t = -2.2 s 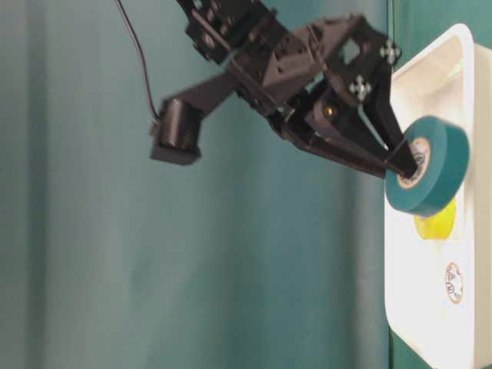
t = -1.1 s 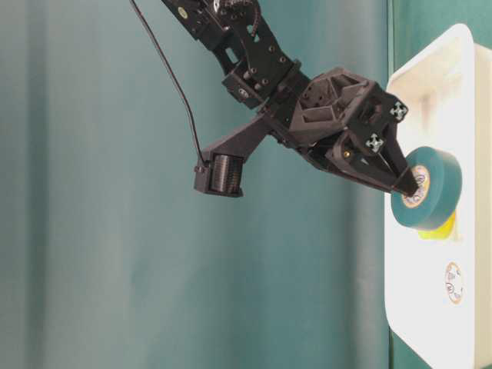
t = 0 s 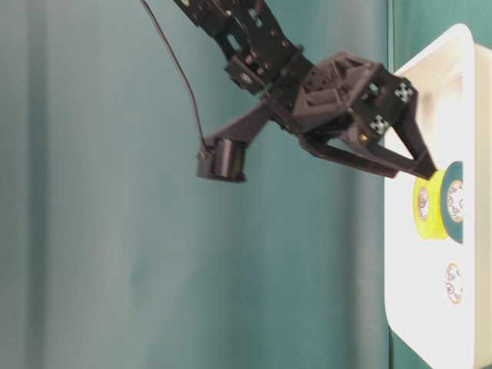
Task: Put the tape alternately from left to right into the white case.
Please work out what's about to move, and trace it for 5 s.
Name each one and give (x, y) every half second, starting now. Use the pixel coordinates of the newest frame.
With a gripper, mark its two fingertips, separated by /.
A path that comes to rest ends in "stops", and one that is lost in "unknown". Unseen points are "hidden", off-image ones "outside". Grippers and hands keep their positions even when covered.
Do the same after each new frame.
right gripper: (433, 175)/(394, 175) (436, 112)/(394, 127) (437, 61)/(394, 88) (434, 55)/(391, 84) (434, 55)/(391, 84) (434, 55)/(391, 84) (435, 54)/(391, 83) (436, 53)/(393, 82) stops

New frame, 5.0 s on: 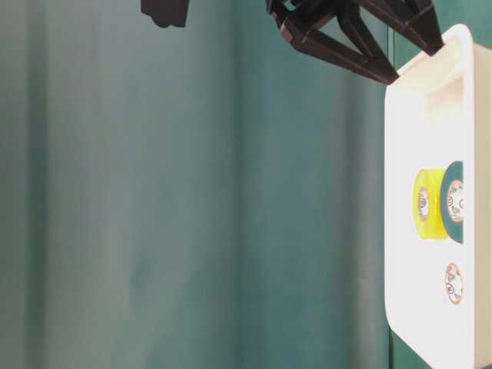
black tape roll: hidden hidden hidden (369, 306) (393, 282) (406, 281) (429, 277) stops
right gripper: (437, 52)/(394, 81) (440, 49)/(396, 79) (443, 46)/(399, 77) (446, 44)/(401, 75) (446, 44)/(401, 74) (447, 43)/(402, 74) (449, 41)/(404, 72) (453, 37)/(408, 69) (454, 36)/(408, 68) (454, 36)/(408, 68) (462, 28)/(422, 57)
left gripper: outside outside outside (362, 304)/(349, 308) (388, 279)/(375, 282) (395, 281)/(382, 281) (395, 284)/(387, 282) (398, 298)/(378, 298) (428, 337)/(393, 324) (460, 364)/(418, 343) (469, 367)/(426, 349)

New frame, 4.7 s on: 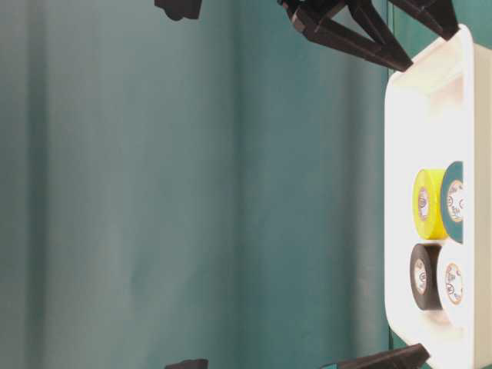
red tape roll: hidden hidden hidden hidden hidden hidden hidden (471, 41) (444, 76) (417, 112) (399, 132)
right gripper: (454, 36)/(408, 68) (468, 22)/(431, 49) (483, 9)/(454, 29) (490, 0)/(480, 13) (490, 3)/(490, 20) (490, 9)/(490, 19) (483, 17)/(474, 29) (465, 31)/(445, 52) (438, 71)/(420, 83) (410, 112)/(395, 115) (392, 135)/(379, 133)
left gripper: (469, 367)/(426, 349) (469, 367)/(426, 349) (469, 367)/(426, 349) (469, 367)/(426, 349) (469, 367)/(426, 349) (469, 367)/(426, 349) (469, 367)/(426, 349) (470, 367)/(427, 349) (474, 367)/(431, 352) (479, 367)/(435, 355) (483, 367)/(439, 357)

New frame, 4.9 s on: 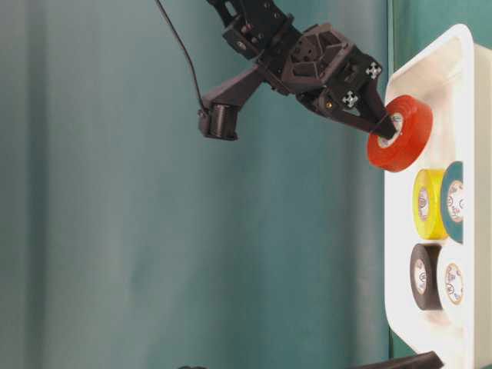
red tape roll: (400, 134) (397, 126) (418, 130) (430, 132) stops
right gripper: (393, 136)/(380, 134) (391, 128)/(378, 128) (400, 122)/(390, 122) (402, 113)/(386, 112) (402, 94)/(371, 98) (447, 56)/(403, 83) (477, 32)/(426, 73) (481, 29)/(428, 72) (481, 29)/(429, 71) (482, 28)/(430, 70) (486, 24)/(434, 66)

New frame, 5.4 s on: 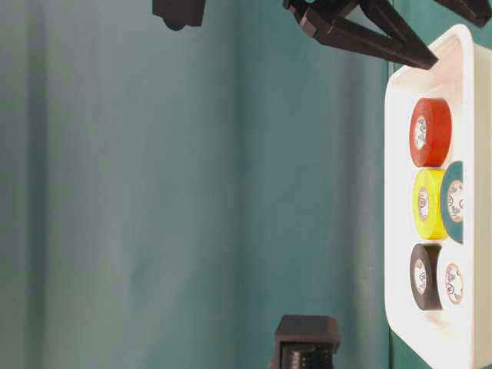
blue tape roll: hidden hidden hidden (437, 242) (410, 166) (411, 135) (434, 121) (459, 111) (460, 115) stops
left gripper: outside outside outside (427, 239)/(411, 240) (402, 167)/(389, 167) (404, 137)/(390, 137) (412, 128)/(397, 128) (418, 127)/(403, 127) (427, 156)/(411, 156) (451, 233)/(423, 234) (475, 307)/(440, 294)

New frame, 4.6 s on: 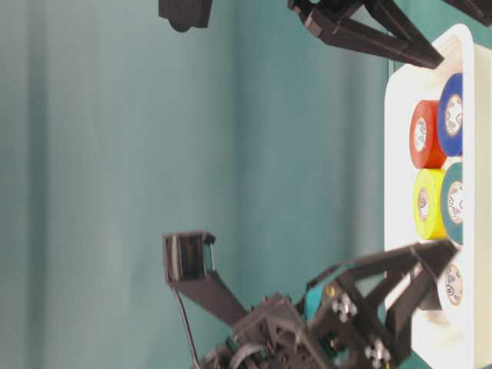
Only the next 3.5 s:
right gripper: (490, 22)/(440, 65) (490, 23)/(439, 65) (490, 22)/(440, 64) (479, 17)/(429, 59) (453, 9)/(404, 36) (424, 0)/(378, 2) outside outside
left gripper: (454, 245)/(425, 247) (480, 321)/(444, 305) (490, 362)/(457, 337) (481, 367)/(443, 354) outside outside outside outside

